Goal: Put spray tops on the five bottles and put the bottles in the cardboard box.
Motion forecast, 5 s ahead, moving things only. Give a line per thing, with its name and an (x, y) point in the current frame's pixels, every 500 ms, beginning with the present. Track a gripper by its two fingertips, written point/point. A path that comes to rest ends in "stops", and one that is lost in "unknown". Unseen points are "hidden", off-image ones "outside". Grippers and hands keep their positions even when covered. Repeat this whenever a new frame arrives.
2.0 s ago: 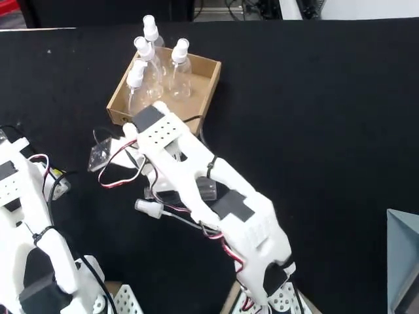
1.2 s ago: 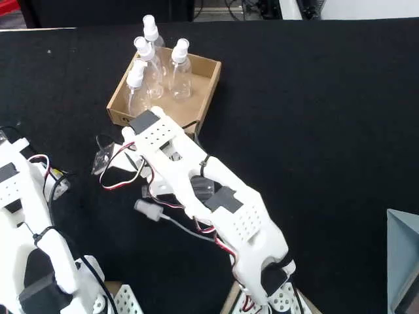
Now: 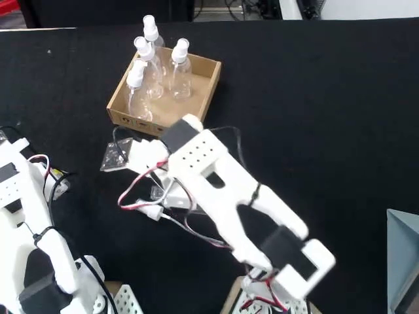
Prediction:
clear plastic bottle: (189, 198) (197, 188) (210, 177) (223, 166) (230, 162) (232, 162) (232, 159) (231, 156) (231, 152) (230, 150) (229, 148)
white spray top with tube: (165, 217) (165, 217) (165, 217) (165, 217) (165, 217) (163, 219) (155, 212) (145, 202) (134, 192) (123, 170) (112, 146)
left gripper: (68, 184)/(64, 190) (83, 185)/(77, 191) (108, 186)/(100, 195) (134, 188)/(122, 199) (154, 196)/(136, 210) (153, 201)/(142, 210) (144, 193)/(135, 201) (133, 181)/(125, 190) (123, 170)/(115, 179) (105, 147)/(99, 156) (86, 122)/(81, 131)
right gripper: (181, 209)/(189, 184) (186, 198)/(201, 175) (197, 184)/(216, 165) (209, 170)/(231, 156) (217, 165)/(239, 152) (218, 164)/(241, 151) (218, 161)/(241, 149) (218, 158)/(241, 145) (217, 154)/(242, 142) (216, 152)/(241, 140) (214, 150)/(239, 138)

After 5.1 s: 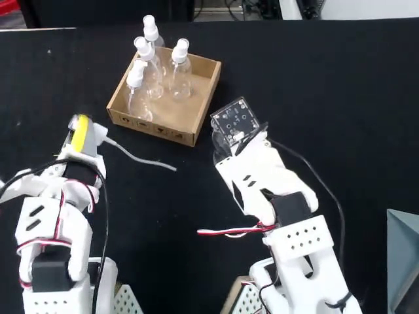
clear plastic bottle: (229, 148) (225, 150) (220, 152) (215, 154) (212, 154) (209, 153) (206, 152) (202, 155) (202, 155) (199, 159) (195, 162)
white spray top with tube: (110, 141) (105, 138) (99, 135) (94, 132) (95, 132) (96, 133) (98, 135) (111, 133) (108, 134) (127, 140) (146, 147)
left gripper: (83, 116)/(77, 126) (75, 116)/(71, 126) (67, 115)/(64, 126) (59, 114)/(58, 126) (60, 115)/(59, 127) (62, 116)/(60, 128) (64, 117)/(63, 129) (79, 115)/(77, 127) (77, 116)/(74, 128) (99, 119)/(95, 130) (121, 122)/(115, 132)
right gripper: (213, 150)/(239, 137) (209, 152)/(235, 139) (204, 154)/(230, 140) (200, 156)/(226, 142) (197, 158)/(222, 140) (194, 160)/(218, 139) (196, 163)/(214, 137) (195, 166)/(209, 140) (195, 166)/(209, 140) (191, 169)/(204, 143) (187, 173)/(200, 147)

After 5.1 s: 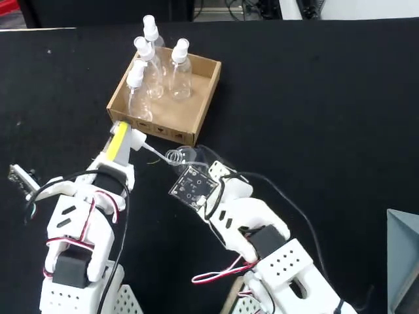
white spray top with tube: (149, 148) (151, 150) (167, 156) (173, 159) (176, 159) (177, 157) (178, 153) (179, 149) (184, 151) (188, 153) (189, 154)
left gripper: (125, 122)/(119, 133) (128, 125)/(122, 135) (147, 132)/(139, 142) (154, 140)/(146, 148) (171, 144)/(146, 155) (164, 137)/(132, 156) (141, 127)/(113, 154) (143, 130)/(113, 153) (166, 140)/(132, 155) (163, 143)/(129, 156) (141, 140)/(108, 157)
right gripper: (187, 173)/(199, 147) (187, 173)/(199, 147) (187, 173)/(199, 147) (187, 173)/(199, 147) (187, 173)/(199, 147) (184, 173)/(199, 147) (180, 170)/(200, 145) (176, 167)/(201, 143) stops

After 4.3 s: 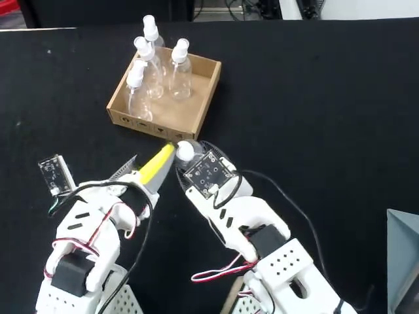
clear plastic bottle: (192, 158) (192, 158) (191, 158) (190, 158) (190, 158) (193, 156) (204, 151) (205, 151) (206, 145) (205, 131) (194, 114)
white spray top with tube: (187, 153) (189, 154) (190, 155) (192, 155) (193, 154) (197, 152) (208, 146) (209, 146) (210, 140) (208, 122) (193, 100)
left gripper: (172, 144)/(137, 155) (150, 141)/(116, 156) (128, 139)/(96, 158) (110, 140)/(79, 162) (110, 155)/(82, 178) (120, 163)/(95, 188) (135, 193)/(118, 209) (138, 213)/(128, 221) stops
right gripper: (176, 167)/(201, 143) (176, 165)/(202, 143) (175, 164)/(202, 144) (175, 163)/(203, 144) (174, 162)/(204, 145) (178, 160)/(207, 143) (188, 154)/(219, 138) (189, 154)/(219, 138) (190, 148)/(220, 132) (188, 131)/(220, 118) (177, 115)/(206, 103)

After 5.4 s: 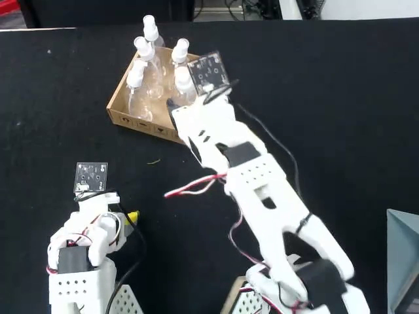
clear plastic bottle: (185, 101) (177, 102) (177, 108) (179, 109) (182, 110) stops
white spray top with tube: (184, 86) (175, 86) (175, 94) (178, 94) (180, 95) stops
right gripper: (169, 100)/(197, 90) (164, 103)/(190, 92) (164, 111)/(189, 99) (166, 111)/(193, 99) (167, 111)/(196, 99) (168, 112)/(199, 101) (170, 118)/(200, 105) (173, 123)/(203, 108) (181, 126)/(212, 111) (196, 131)/(225, 119) (219, 148)/(241, 141)

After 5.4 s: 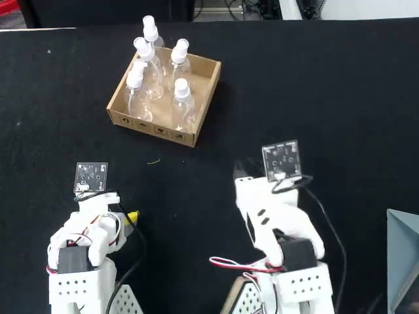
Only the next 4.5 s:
right gripper: (238, 162)/(254, 159) (243, 178)/(257, 177) (244, 193)/(255, 192) (247, 210)/(257, 209) stops

